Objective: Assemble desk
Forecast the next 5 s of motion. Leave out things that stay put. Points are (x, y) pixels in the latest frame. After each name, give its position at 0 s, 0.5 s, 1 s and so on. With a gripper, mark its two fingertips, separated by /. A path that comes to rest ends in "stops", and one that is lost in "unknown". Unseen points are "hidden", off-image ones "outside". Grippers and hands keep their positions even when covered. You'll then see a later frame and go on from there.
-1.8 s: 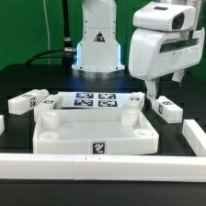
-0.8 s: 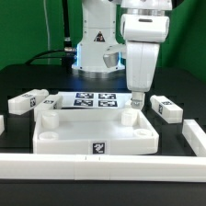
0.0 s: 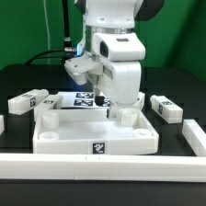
white desk top: (95, 131) (95, 131) (102, 132) (109, 133) (115, 134) (130, 139) (134, 141) stops
gripper: (111, 117)/(99, 105) (111, 126)/(100, 113) (105, 120)/(104, 119) (105, 120)/(104, 119) (122, 121)/(121, 120) (142, 126)/(142, 125) (144, 129)/(143, 128) (145, 135)/(141, 123) (149, 120)/(146, 108) (165, 110)/(164, 100) (159, 109)/(166, 101)

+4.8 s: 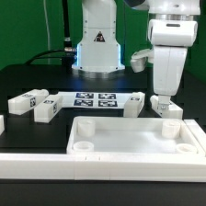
white desk leg: (167, 108) (167, 108) (167, 108) (167, 108) (167, 108) (167, 108) (167, 108) (167, 108) (167, 108) (167, 108) (164, 86)
gripper: (164, 110)/(164, 101) (156, 108)/(173, 101) (156, 107)/(182, 102) (160, 105)/(190, 103) (159, 106)/(188, 103) (158, 106)/(186, 103) (155, 107)/(183, 104) (157, 113)/(185, 109) (162, 113)/(181, 111) (165, 113)/(178, 111) (164, 89)/(178, 87)

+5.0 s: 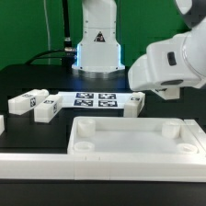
white desk leg: (164, 86) (168, 93) (169, 67) (176, 78) (183, 81) (188, 87) (191, 97) (192, 102) (195, 109) (195, 116) (194, 117)
gripper: (164, 89)/(178, 87) (169, 96)/(182, 94) (166, 62)/(181, 61) (173, 64)/(189, 62) (179, 55)/(197, 53) (181, 59)/(199, 58) (184, 65)/(201, 65) (185, 73)/(203, 72) (189, 80)/outside (188, 86)/(204, 85) (188, 88)/(204, 87)

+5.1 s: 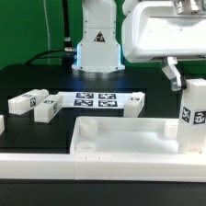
gripper: (188, 88)/(204, 87) (178, 86)/outside (179, 73)/outside (179, 83)/outside (179, 91)/outside (173, 93)/outside (186, 92)/(204, 89) (186, 91)/(204, 90) (185, 90)/(204, 91) (187, 90)/(204, 93) (183, 89)/outside

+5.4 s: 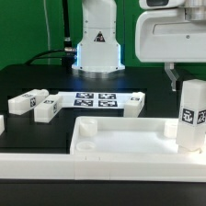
gripper: (183, 91)/outside (184, 93)/outside (186, 95)/outside (194, 94)/outside (190, 94)/outside (185, 93)/outside (185, 92)/(204, 94) (178, 91)/outside (176, 93)/outside (178, 99)/outside (181, 102)/outside

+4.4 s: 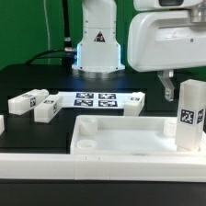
gripper: (178, 98)/outside (180, 102)/outside (187, 100)/(202, 96) (188, 99)/(203, 97) (185, 99)/(204, 98) (182, 98)/(203, 99) (181, 97)/(199, 100) (173, 97)/outside (177, 98)/outside (179, 101)/outside (184, 103)/outside

